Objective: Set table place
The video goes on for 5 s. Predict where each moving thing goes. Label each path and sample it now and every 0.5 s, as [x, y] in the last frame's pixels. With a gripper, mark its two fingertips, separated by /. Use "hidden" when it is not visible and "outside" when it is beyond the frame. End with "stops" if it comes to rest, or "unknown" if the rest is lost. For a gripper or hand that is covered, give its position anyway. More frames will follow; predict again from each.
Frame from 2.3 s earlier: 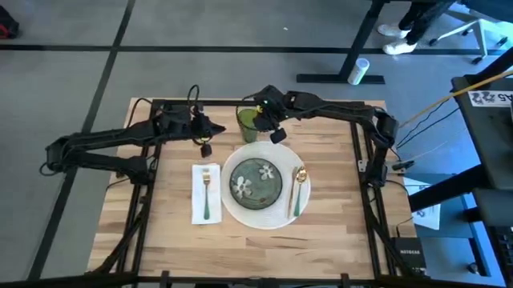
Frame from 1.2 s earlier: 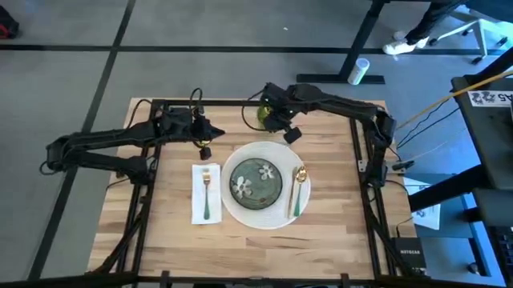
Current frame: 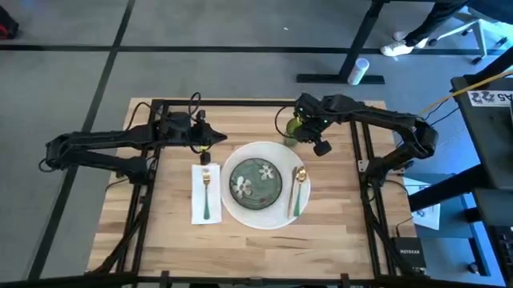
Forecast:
green cup: [294, 132] [301, 136] stops
left gripper: [227, 136]/[227, 138] [228, 136]/[228, 138] [228, 136]/[228, 138] [228, 136]/[228, 138] [228, 136]/[228, 138] [224, 136]/[224, 138] [219, 137]/[219, 138] [219, 138]/[219, 139] [216, 140]/[216, 142] [203, 155]/[203, 158] [196, 168]/[196, 170]
right gripper: [296, 130]/[299, 134] [302, 133]/[306, 137] [302, 133]/[306, 137] [304, 133]/[308, 138] [303, 133]/[309, 140] [303, 132]/[310, 140] [302, 132]/[310, 141] [302, 132]/[310, 141] [299, 128]/[309, 138] [308, 131]/[313, 145] [317, 140]/[318, 155]

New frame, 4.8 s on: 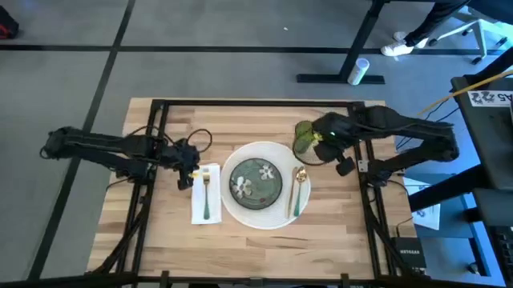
white napkin: [206, 194] [206, 194] [206, 194] [206, 193] [205, 190] [204, 186] stops
gold fork with green handle: [207, 194] [207, 194] [207, 194] [206, 193] [206, 190] [205, 186] stops
left gripper: [195, 165]/[195, 167] [197, 172]/[197, 174] [201, 172]/[201, 174] [204, 172]/[204, 174] [206, 168]/[206, 171] [206, 164]/[206, 166] [205, 162]/[205, 164] [205, 161]/[205, 163] [204, 160]/[204, 162] [197, 162]/[197, 165] [195, 172]/[195, 175]
right gripper: [313, 134]/[315, 149] [322, 150]/[321, 164] [323, 152]/[321, 164] [323, 153]/[321, 165] [323, 154]/[321, 166] [324, 159]/[322, 169] stops

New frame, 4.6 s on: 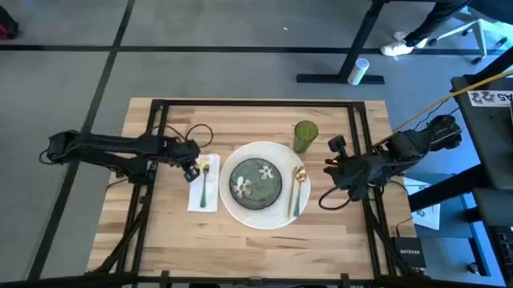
left gripper: [195, 163]/[195, 166] [195, 174]/[195, 177] [195, 185]/[195, 188] [196, 194]/[196, 197] [197, 194]/[197, 197] [198, 193]/[198, 195] [200, 189]/[200, 191] [199, 191]/[199, 193] [195, 188]/[195, 190] [195, 182]/[195, 183] [198, 170]/[198, 172]
right gripper: [325, 161]/[323, 170] [325, 161]/[323, 170] [325, 161]/[323, 170] [325, 161]/[323, 170] [325, 161]/[323, 170] [327, 161]/[326, 170] [335, 180]/[335, 182] [328, 188]/[328, 190] [328, 191]/[328, 194] [337, 182]/[337, 184] [337, 170]/[337, 173]

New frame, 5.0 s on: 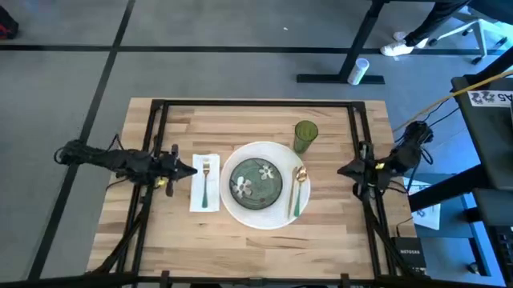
left gripper: [198, 170]/[198, 172] [199, 163]/[199, 165] [200, 156]/[200, 158] [200, 149]/[200, 150] stops
right gripper: [337, 170]/[337, 173] [330, 165]/[331, 167] [324, 160]/[325, 162] [318, 155]/[318, 157] [317, 145]/[318, 146] stops

